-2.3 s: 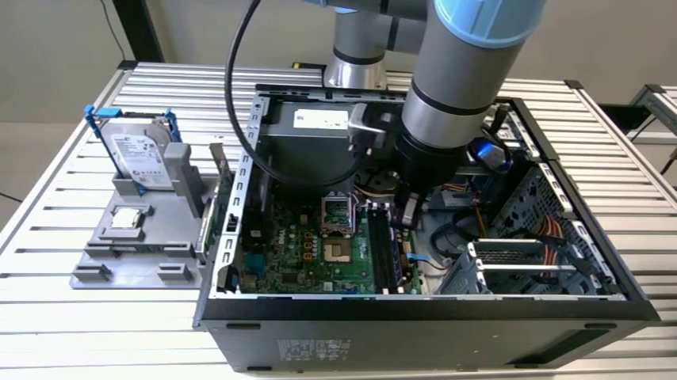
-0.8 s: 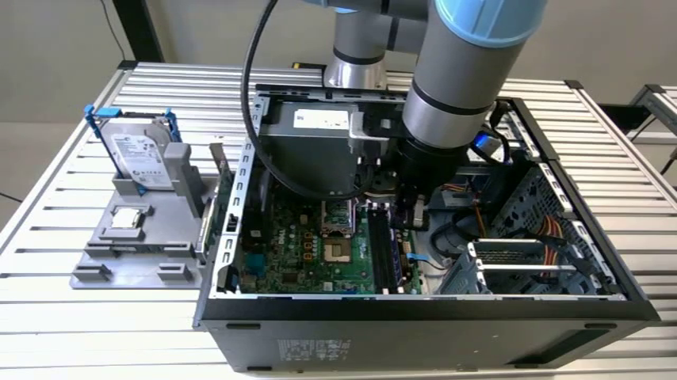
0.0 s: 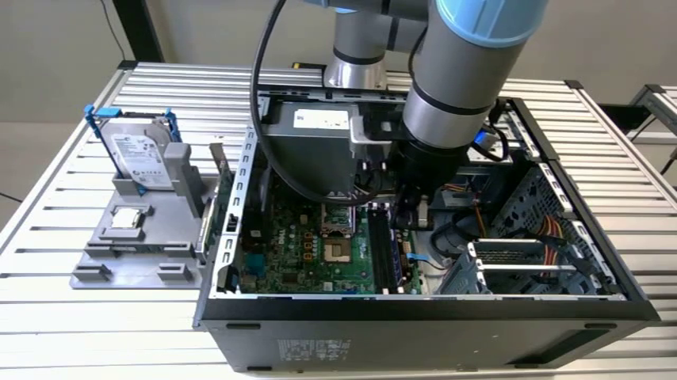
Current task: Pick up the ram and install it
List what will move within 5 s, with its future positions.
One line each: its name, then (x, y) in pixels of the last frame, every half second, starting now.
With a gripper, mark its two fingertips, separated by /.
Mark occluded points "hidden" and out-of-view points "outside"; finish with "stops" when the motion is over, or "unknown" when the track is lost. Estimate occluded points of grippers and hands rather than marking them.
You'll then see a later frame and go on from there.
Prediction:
gripper: (397, 226)/(397, 226) (397, 226)/(397, 226) (397, 227)/(397, 227) (398, 229)/(398, 229) (400, 233)/(400, 233) (401, 237)/(401, 237) (401, 241)/(401, 241) stops

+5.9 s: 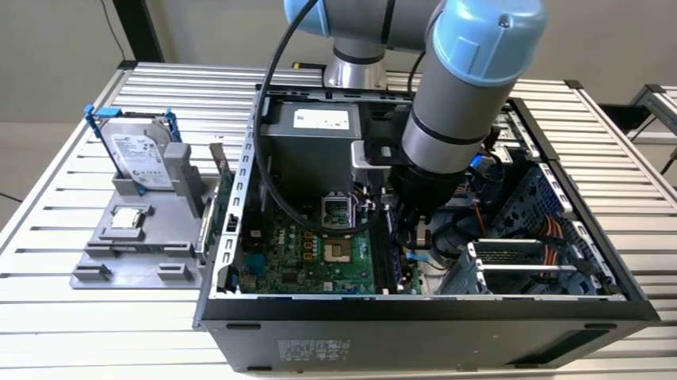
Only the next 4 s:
gripper: (397, 243)/(397, 243) (397, 240)/(397, 240) (399, 236)/(399, 236) (399, 235)/(399, 235) (400, 232)/(400, 232) (401, 230)/(401, 230) (403, 226)/(403, 226) (405, 221)/(405, 221) (406, 217)/(406, 217)

